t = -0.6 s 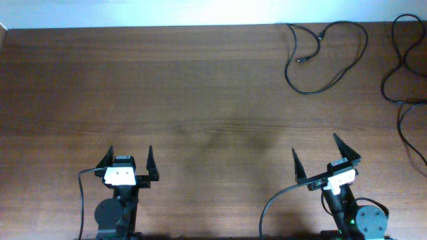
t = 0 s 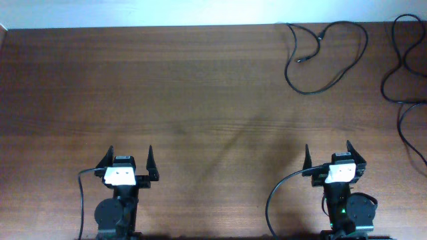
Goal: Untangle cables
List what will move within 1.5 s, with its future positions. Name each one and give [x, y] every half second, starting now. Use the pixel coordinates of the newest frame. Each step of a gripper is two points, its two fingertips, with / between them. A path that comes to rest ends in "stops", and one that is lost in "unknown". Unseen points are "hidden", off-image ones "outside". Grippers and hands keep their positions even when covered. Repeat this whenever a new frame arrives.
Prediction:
robot's right gripper: [308, 146]/[346, 142] [317, 142]/[352, 146] stops

